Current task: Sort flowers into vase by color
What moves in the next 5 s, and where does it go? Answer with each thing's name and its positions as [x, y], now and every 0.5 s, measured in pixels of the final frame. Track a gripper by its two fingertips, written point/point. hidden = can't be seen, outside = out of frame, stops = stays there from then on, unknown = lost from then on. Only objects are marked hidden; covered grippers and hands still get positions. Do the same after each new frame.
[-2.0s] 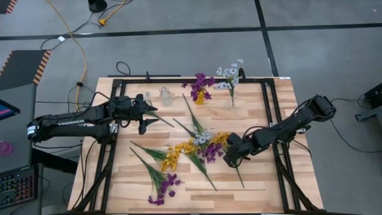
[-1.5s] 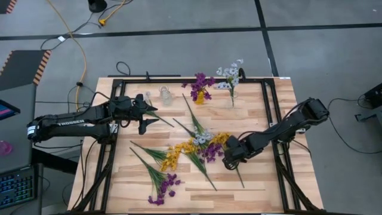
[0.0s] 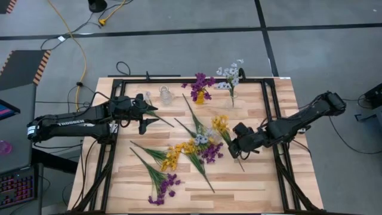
yellow flower bunch: [226, 135] [213, 119] [202, 112] [195, 112] [192, 113] [190, 114] [191, 113] [184, 106] [167, 89] [161, 77] [161, 76]
robot's left gripper: [158, 110]/[159, 119] [161, 108]/[162, 117] [170, 111]/[170, 121] [182, 112]/[181, 122] [194, 112]/[194, 123] [196, 110]/[197, 120] [196, 114]/[197, 116] [195, 113]/[195, 114] [174, 89]/[175, 89] [165, 73]/[165, 74] [160, 74]/[161, 74]
robot's right gripper: [228, 144]/[229, 143] [214, 129]/[215, 128] [203, 118]/[203, 117] [193, 118]/[194, 117] [190, 118]/[191, 117] [190, 119]/[191, 117] [190, 118]/[191, 116] [190, 120]/[193, 113] [197, 122]/[200, 114] stops

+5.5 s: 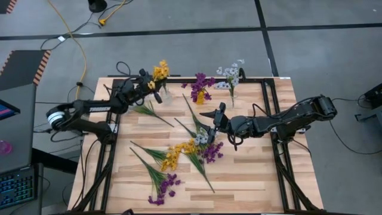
yellow flower bunch: [160, 76] [162, 77] [164, 77] [167, 78] stops
robot's left gripper: [167, 78]/[167, 78] [169, 81]/[170, 81] [168, 79]/[171, 82] [163, 75]/[168, 82] [149, 81]/[155, 88] [141, 101]/[148, 102] [143, 113]/[149, 110] [149, 116]/[155, 111] [152, 117]/[157, 111] [151, 113]/[156, 108] [150, 112]/[154, 109]

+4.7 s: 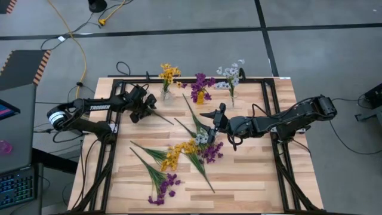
pale blue flower bunch: [144, 105] [144, 104] [144, 101] [141, 95] [134, 86] [129, 76] [131, 78] [153, 87] [170, 101] [186, 108] [196, 113]
robot's left gripper: [150, 113]/[156, 108] [150, 111]/[153, 108] [151, 109]/[151, 109] [150, 107]/[150, 107] [139, 99]/[139, 99] [135, 95]/[135, 95] [141, 97]/[141, 97] [162, 106]/[162, 106] [177, 115]/[177, 115] [194, 121]/[194, 121] [197, 123]/[197, 123]

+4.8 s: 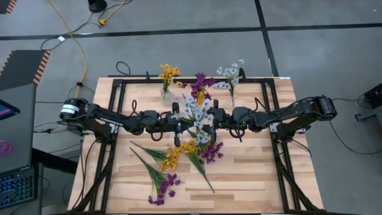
pale blue flower bunch: [196, 113] [198, 113] [201, 110] [217, 102] [240, 90] [249, 77] [244, 77] [236, 78] [233, 79] [234, 80] [236, 82]
robot's right gripper: [193, 124]/[194, 115] [194, 122]/[194, 117] [195, 120]/[195, 118] [213, 109]/[214, 108] [235, 93]/[236, 92] [241, 81]/[242, 80] [237, 81]/[238, 81] [231, 86]/[232, 85] [231, 86]/[233, 85] [232, 86]/[238, 82] [234, 88]/[242, 84]

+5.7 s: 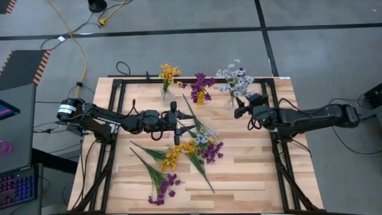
robot's left gripper: [195, 118]/[196, 125] [195, 118]/[196, 125] [192, 123]/[193, 130] [179, 135]/[178, 142] [149, 142]/[149, 149] [149, 144]/[148, 151] [150, 146]/[149, 153] [153, 148]/[152, 155] [154, 149]/[153, 156] [157, 153]/[155, 159] [156, 154]/[156, 154]
robot's right gripper: [236, 97]/[243, 94] [230, 118]/[234, 113] [229, 123]/[232, 117] [226, 126]/[229, 121] [215, 135]/[218, 129] [207, 147]/[208, 140] [202, 151]/[203, 144] stops

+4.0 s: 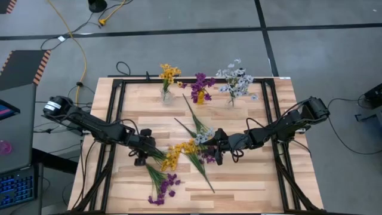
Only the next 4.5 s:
yellow flower bunch: [163, 156] [164, 154] [165, 153] [165, 147] [163, 121] [154, 104] [146, 86] [145, 76] [150, 71] [154, 66]
robot's left gripper: [154, 149]/[153, 156] [157, 153]/[155, 159] [156, 154]/[156, 154] [158, 152]/[158, 152] [159, 128]/[159, 128] [156, 108]/[156, 108] [150, 91]/[150, 91] [152, 82]/[152, 82] [160, 74]/[160, 74] [159, 73]/[159, 73]
robot's right gripper: [202, 151]/[203, 144] [202, 151]/[203, 144] [202, 151]/[203, 144] [202, 151]/[203, 144] [202, 151]/[203, 144] [202, 151]/[203, 144] [201, 148]/[203, 141] [201, 145]/[204, 139] [200, 139]/[203, 132] [200, 138]/[203, 131]

